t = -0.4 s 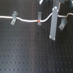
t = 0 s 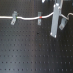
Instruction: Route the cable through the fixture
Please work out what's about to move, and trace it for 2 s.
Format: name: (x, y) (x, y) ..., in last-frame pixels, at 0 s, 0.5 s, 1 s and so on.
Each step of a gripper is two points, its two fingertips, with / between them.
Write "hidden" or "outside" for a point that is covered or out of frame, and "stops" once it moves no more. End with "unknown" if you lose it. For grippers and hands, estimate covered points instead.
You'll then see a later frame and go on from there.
white cable with colored marks: (39, 18) (41, 16) (42, 17) (41, 18) (41, 19)
robot gripper: (60, 16)/(61, 14) (64, 14)/(65, 13) (66, 15)/(67, 14) (65, 16)/(66, 15) (64, 16)/(65, 15)

